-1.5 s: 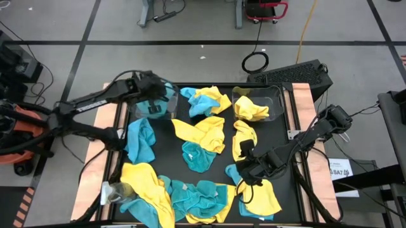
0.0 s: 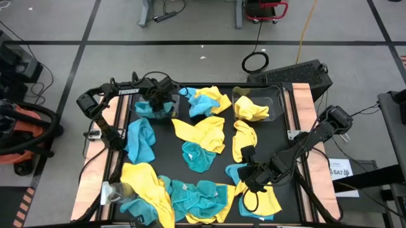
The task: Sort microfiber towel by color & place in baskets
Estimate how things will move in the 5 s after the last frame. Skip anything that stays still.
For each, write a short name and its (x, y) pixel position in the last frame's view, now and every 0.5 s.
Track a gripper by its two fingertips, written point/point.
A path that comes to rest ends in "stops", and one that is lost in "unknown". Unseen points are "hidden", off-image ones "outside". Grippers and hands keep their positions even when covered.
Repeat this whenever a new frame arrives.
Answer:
robot's left gripper: (158, 108)/(159, 109) (155, 100)/(159, 108) (151, 95)/(155, 104) (153, 103)/(153, 104) (156, 108)/(156, 109) (154, 108)/(155, 109) (152, 98)/(154, 104) (149, 106)/(152, 114) (145, 121)/(145, 130) (142, 132)/(141, 142) (140, 133)/(139, 143)

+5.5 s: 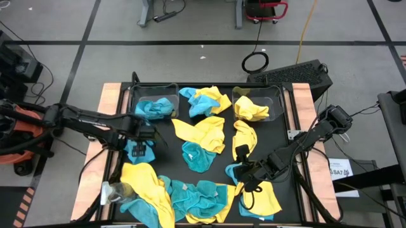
blue towel: (140, 141) (140, 143) (139, 145) (140, 147) (160, 140) (173, 114) (167, 84) (161, 84) (161, 92) (163, 101) (165, 103)
robot's left gripper: (144, 133)/(144, 146) (143, 132)/(144, 146) (140, 138)/(141, 149) (148, 146)/(148, 147) (171, 139)/(171, 140) (179, 113)/(179, 114) (164, 81)/(165, 82) (161, 83)/(161, 83) (161, 95)/(161, 96) (166, 105)/(167, 106) (167, 102)/(168, 103)

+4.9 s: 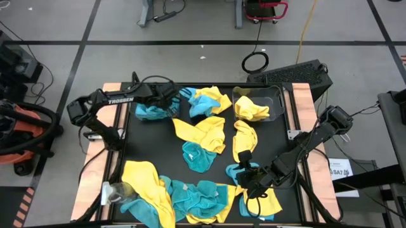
robot's left gripper: (167, 102)/(168, 103) (164, 105)/(165, 106) (163, 104)/(165, 106) (163, 106)/(168, 112) (158, 96)/(164, 102) (161, 93)/(166, 101) (174, 113)/(175, 124) (184, 139)/(182, 151) (191, 156)/(187, 169) stops
robot's right gripper: (235, 178)/(233, 170) (235, 178)/(233, 170) (235, 177)/(233, 169) (235, 177)/(233, 169) (235, 177)/(233, 169) (231, 174)/(229, 165) (225, 162)/(224, 154) (222, 154)/(221, 146) (220, 146)/(220, 139) (218, 149)/(218, 141) (215, 143)/(215, 137)

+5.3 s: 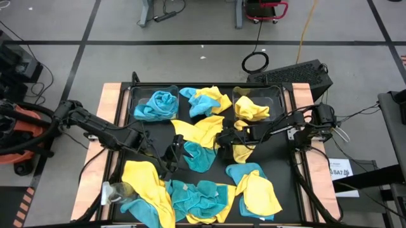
yellow towel: (202, 132) (202, 130) (207, 128) (211, 126) (209, 126) (212, 132) (214, 130) (214, 131) (214, 133) (219, 134) (218, 136)
robot's left gripper: (193, 158)/(189, 171) (196, 156)/(194, 168) (202, 142)/(202, 155) (208, 132)/(212, 143) (207, 127)/(212, 138) (203, 129)/(209, 140) (211, 123)/(216, 133) (213, 120)/(213, 121) (216, 129)/(216, 129) (215, 130)/(215, 131) (215, 126)/(215, 126)
robot's right gripper: (215, 139)/(215, 138) (211, 131)/(211, 131) (213, 119)/(213, 119) (213, 114)/(213, 114) (213, 117)/(213, 117) (213, 118)/(213, 118) (212, 120)/(212, 120) (222, 137)/(222, 137) (225, 138)/(225, 138) (229, 140)/(229, 132) (240, 141)/(242, 128)

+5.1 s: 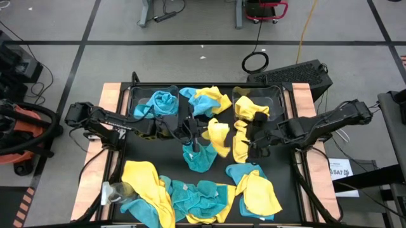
yellow towel: (218, 136) (217, 142) (217, 144) (218, 144) (237, 125) (254, 104) (251, 101) (250, 104) stops
robot's left gripper: (214, 126)/(214, 126) (215, 131)/(216, 131) (216, 135)/(216, 135) (215, 134)/(215, 137) (210, 127)/(211, 140) (210, 141)/(209, 155) (210, 147)/(208, 161) (208, 147)/(206, 161) (208, 147)/(206, 161) (208, 147)/(206, 161) (206, 144)/(205, 158)
robot's right gripper: (242, 140)/(244, 128) (230, 136)/(232, 123) (216, 144)/(216, 131) (218, 135)/(218, 134) (239, 112)/(239, 112) (265, 95)/(265, 95) (265, 94)/(265, 94) (257, 104)/(257, 104) (254, 111)/(254, 111) (258, 108)/(261, 103) (259, 108)/(264, 102)

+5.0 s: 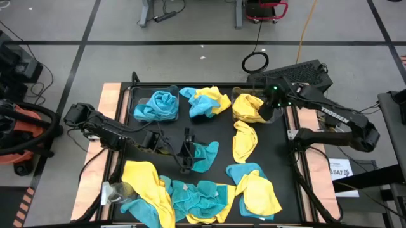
teal towel: (199, 156) (199, 156) (199, 156) (199, 156) (199, 156) (199, 156) (198, 155) (197, 154) (202, 147) (221, 130) (237, 120)
robot's left gripper: (206, 144)/(205, 158) (206, 144)/(204, 157) (205, 144)/(204, 157) (204, 144)/(202, 158) (198, 145)/(197, 158) (192, 147)/(191, 160) (191, 152)/(190, 165) stops
robot's right gripper: (259, 108)/(264, 102) (257, 117)/(260, 110) (252, 130)/(253, 122) (239, 148)/(237, 139) (222, 164)/(219, 155) (208, 168)/(205, 159) (204, 165)/(202, 153) (207, 162)/(206, 155) (210, 154)/(210, 154) (233, 127)/(233, 127) (252, 120)/(252, 120)

